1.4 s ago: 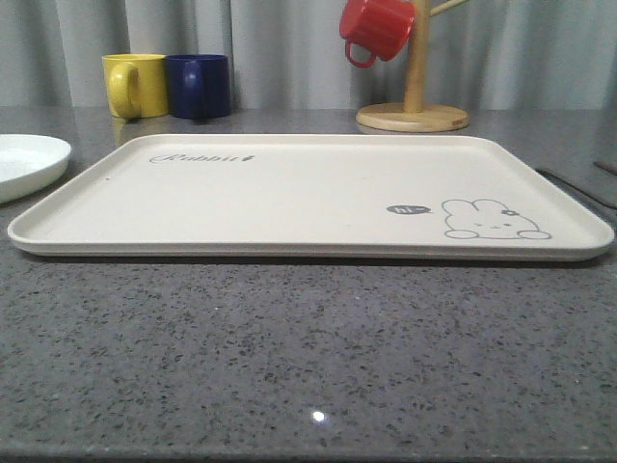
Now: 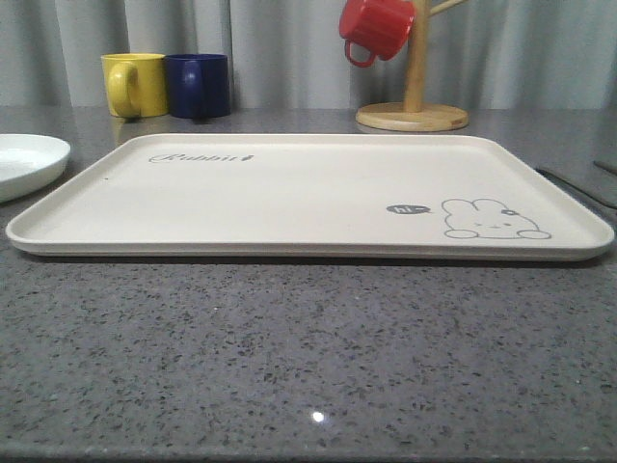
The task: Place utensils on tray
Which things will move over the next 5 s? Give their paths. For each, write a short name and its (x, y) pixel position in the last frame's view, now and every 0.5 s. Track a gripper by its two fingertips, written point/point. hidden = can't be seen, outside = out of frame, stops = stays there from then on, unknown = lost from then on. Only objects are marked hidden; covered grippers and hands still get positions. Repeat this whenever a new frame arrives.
white round plate: (27, 166) (27, 166) (27, 166) (30, 168) (30, 116) (98, 100) (209, 131) (218, 175) (220, 186) stops
left gripper: outside outside outside outside outside outside (133, 116)/(123, 123) (145, 156)/(135, 163) (159, 150)/(123, 158) outside outside

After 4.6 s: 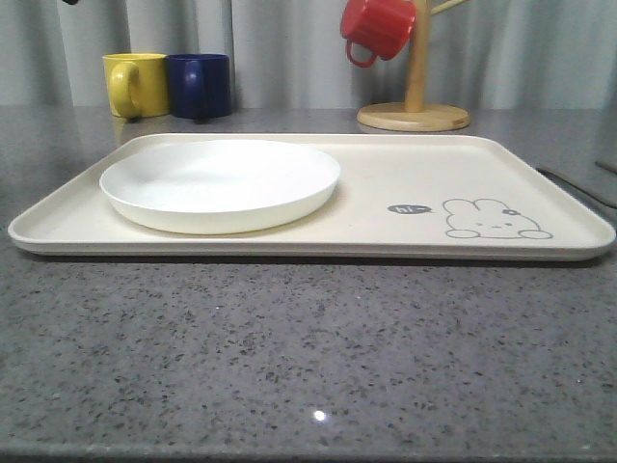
metal fork: (584, 192) (584, 192) (584, 192) (584, 192) (584, 192) (584, 192) (584, 192) (584, 192) (584, 192) (584, 192) (584, 156)
right gripper: outside outside outside outside outside outside outside (591, 143)/(603, 150) (587, 164)/(600, 171) (582, 192)/(597, 198) (588, 170)/(604, 175)

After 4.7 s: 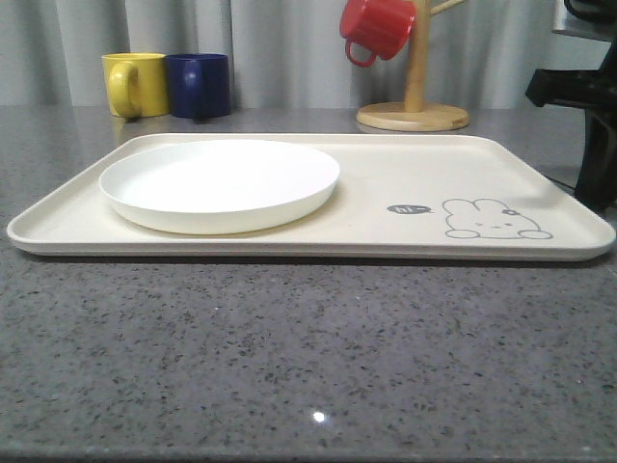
metal fork: (584, 192) (584, 132) (492, 125) (415, 172) (394, 185) (386, 189) (378, 194) stops
pair of metal chopsticks: hidden (607, 168) (607, 168) (607, 168) (607, 168) (607, 168) (607, 168) (607, 168) (607, 168) (602, 150) (557, 134)
right gripper: (580, 203)/(596, 209) (593, 148)/(610, 152) (463, 114)/(479, 118) (397, 158)/(411, 161) (440, 135)/(453, 140) (511, 96)/(522, 102) (582, 57)/(591, 65) outside outside outside outside

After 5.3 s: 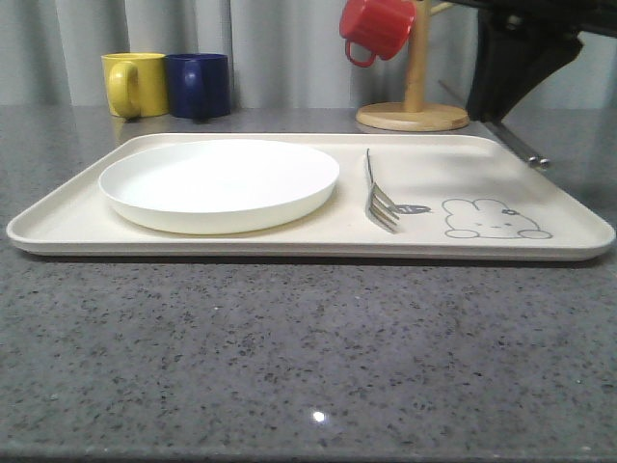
pair of metal chopsticks: (496, 126) (473, 153) (450, 180) (436, 196) stops
metal spoon: hidden hidden hidden hidden hidden hidden hidden hidden (580, 78) (520, 160) (505, 194)
right gripper: (473, 118)/(492, 121) (464, 127)/(497, 130) (456, 136)/(501, 140) (450, 142)/(504, 146) outside outside outside outside outside (491, 148)/(509, 150) (477, 181)/(502, 183)

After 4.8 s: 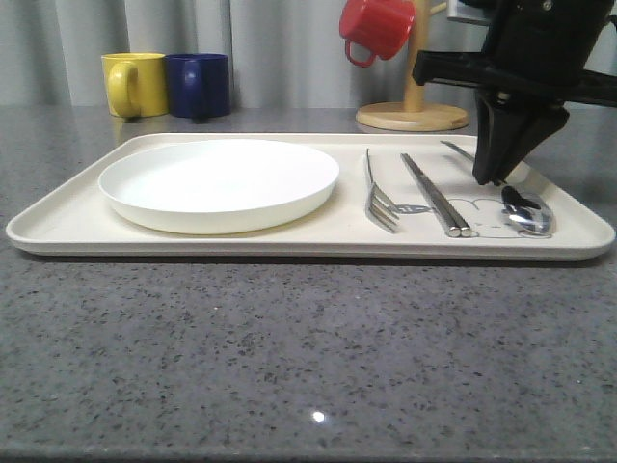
right gripper: (481, 181)/(498, 183) (471, 179)/(508, 183) (589, 32)/(598, 40) outside outside outside outside outside outside outside outside

